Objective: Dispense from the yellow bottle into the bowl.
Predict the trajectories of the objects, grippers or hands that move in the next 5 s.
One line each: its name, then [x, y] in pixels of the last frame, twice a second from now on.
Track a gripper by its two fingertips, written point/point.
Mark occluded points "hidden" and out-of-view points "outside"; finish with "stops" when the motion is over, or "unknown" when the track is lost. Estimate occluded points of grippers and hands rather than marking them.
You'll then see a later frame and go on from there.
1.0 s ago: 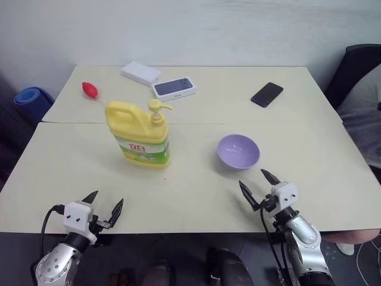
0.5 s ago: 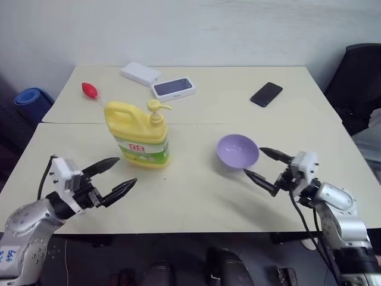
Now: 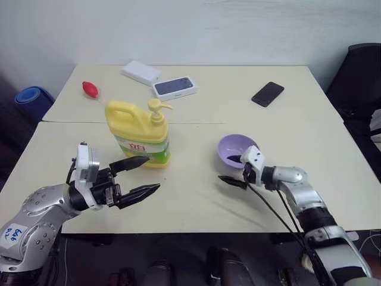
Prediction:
purple bowl: [238, 152] [237, 147] [238, 146] [239, 145] [227, 140] [207, 135] [188, 130] [184, 122] [183, 122] [183, 122] [196, 125]
yellow pump head: [157, 107] [157, 107] [155, 107] [153, 107] [152, 107] stops
left gripper: [149, 159]/[160, 184] [147, 157]/[158, 184] [147, 156]/[159, 182] [147, 155]/[160, 181] [149, 135]/[159, 155] [151, 110]/[157, 122] [153, 85]/[154, 88] [156, 91]/[157, 94] [156, 93]/[157, 96] [153, 93]/[155, 96] [139, 91]/[141, 94]
right gripper: [218, 176]/[227, 158] [218, 170]/[225, 155] [220, 167]/[228, 150] [222, 164]/[231, 145] [211, 161]/[218, 147] [199, 157]/[202, 147] [186, 154]/[187, 147] [182, 147]/[183, 139] [180, 145]/[182, 138] [180, 145]/[182, 138] [192, 148]/[194, 141]

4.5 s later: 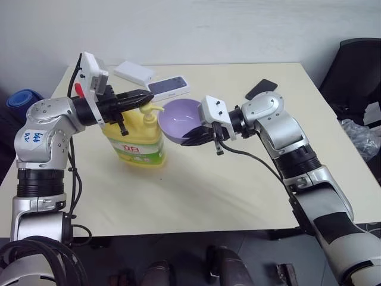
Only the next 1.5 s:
purple bowl: [183, 122] [196, 125] [210, 129] [238, 141]
left gripper: [153, 93]/[155, 96] [139, 91]/[141, 94] [126, 90]/[127, 92] [111, 126]/[113, 128]
right gripper: [180, 145]/[182, 138] [192, 148]/[194, 141] [204, 151]/[206, 144] [229, 159]/[232, 154]

